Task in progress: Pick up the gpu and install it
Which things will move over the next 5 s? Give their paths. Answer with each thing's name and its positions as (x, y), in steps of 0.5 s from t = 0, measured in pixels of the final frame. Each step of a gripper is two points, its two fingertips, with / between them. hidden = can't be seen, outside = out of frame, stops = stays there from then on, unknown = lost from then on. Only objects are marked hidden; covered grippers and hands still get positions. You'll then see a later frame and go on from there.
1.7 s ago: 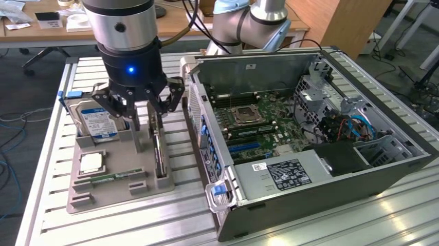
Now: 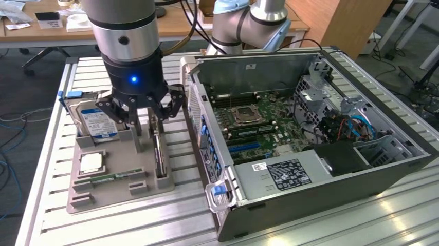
gripper: (161, 131)/(141, 133) (161, 131)/(141, 134) (161, 132)/(141, 134) (161, 132)/(141, 135) (161, 132)/(141, 135) (161, 134)/(141, 136) (162, 136)/(142, 139) (162, 138)/(142, 140) (162, 139)/(143, 141) stops

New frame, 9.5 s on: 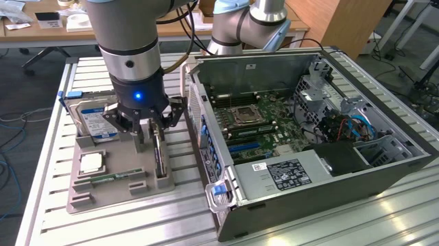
gripper: (162, 138)/(143, 141) (162, 140)/(144, 142) (163, 141)/(144, 143) (163, 141)/(144, 143) (164, 141)/(146, 143) (165, 142)/(146, 144) (165, 143)/(147, 146) (165, 144)/(147, 146) (165, 144)/(147, 147) (165, 146)/(147, 149) (165, 148)/(147, 151)

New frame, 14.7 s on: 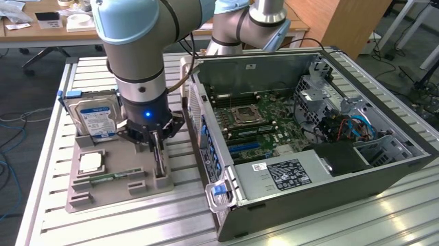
graphics card: (157, 142) (157, 140) (156, 139) (156, 137) (155, 135) (155, 133) (155, 130) (154, 128) (154, 125) (153, 123) (153, 120)
gripper: (161, 147)/(153, 149) (160, 145)/(152, 146) (160, 142)/(152, 144) (160, 140)/(152, 141) (159, 138)/(151, 140) (159, 135)/(151, 137) (159, 132)/(150, 134) (158, 130)/(150, 132) (158, 128)/(149, 129) (158, 125)/(149, 126) (157, 123)/(148, 124)

